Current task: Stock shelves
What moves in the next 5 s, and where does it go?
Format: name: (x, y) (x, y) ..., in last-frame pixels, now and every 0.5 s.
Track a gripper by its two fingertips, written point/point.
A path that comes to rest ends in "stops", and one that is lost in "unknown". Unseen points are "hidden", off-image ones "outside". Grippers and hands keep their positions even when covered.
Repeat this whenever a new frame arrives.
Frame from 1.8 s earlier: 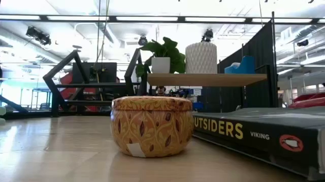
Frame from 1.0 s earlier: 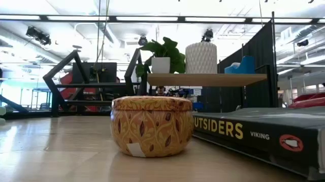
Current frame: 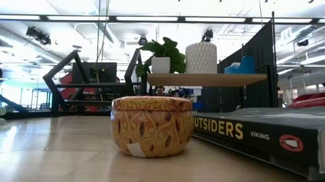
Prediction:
purple marker: hidden (193, 1) (203, 26) (203, 45) hidden hidden hidden hidden hidden hidden hidden
red stapler: (311, 105) (311, 105) (311, 105) (311, 105) (311, 105) (311, 105) (311, 105) (311, 105) (311, 105) (292, 99) (283, 100)
right gripper: outside outside (205, 22)/(208, 23) (201, 36)/(205, 37) (196, 34)/(203, 36) (208, 4)/(210, 5) (250, 19)/(253, 21) (303, 72)/(308, 73) (321, 92)/(323, 93) (304, 99)/(311, 100) (294, 98)/(307, 99)

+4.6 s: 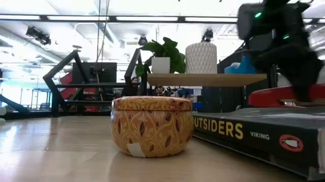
red stapler: (288, 98) (282, 101) (276, 105) (275, 105) (269, 100) (265, 102) (260, 105) stops
right gripper: (300, 100)/(308, 101) (292, 98)/(306, 98) (285, 96)/(305, 95) (284, 108)/(297, 108) (276, 98)/(287, 97) (269, 100)/(282, 99) (262, 103)/(276, 101) (260, 90)/(274, 93) outside outside outside

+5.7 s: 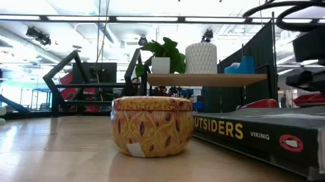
grey pen: hidden hidden (221, 54) hidden hidden hidden hidden (224, 30) (211, 27) (204, 34) (206, 33)
left gripper: outside outside outside outside (185, 69)/(188, 66) (186, 73)/(189, 70) (184, 68)/(187, 65) (179, 59)/(181, 56) (180, 58)/(182, 55) (182, 58)/(185, 55) (183, 57)/(186, 54)
right gripper: outside outside (235, 27)/(237, 30) (232, 28)/(234, 31) (252, 98)/(257, 100) (263, 109)/(269, 111) (260, 92)/(266, 94) (231, 25)/(234, 27) (219, 18)/(223, 20) (210, 26)/(214, 28) (211, 26)/(216, 28)

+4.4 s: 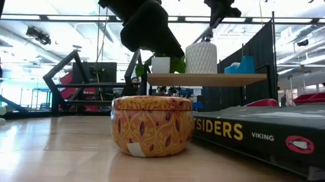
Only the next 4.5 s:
grey pen: (204, 34) (205, 33) (210, 34) (210, 42) hidden hidden hidden hidden hidden hidden
right gripper: (210, 27)/(213, 28) (211, 26)/(215, 28) (213, 28)/(217, 31) (214, 34)/(219, 36) outside outside outside outside outside outside

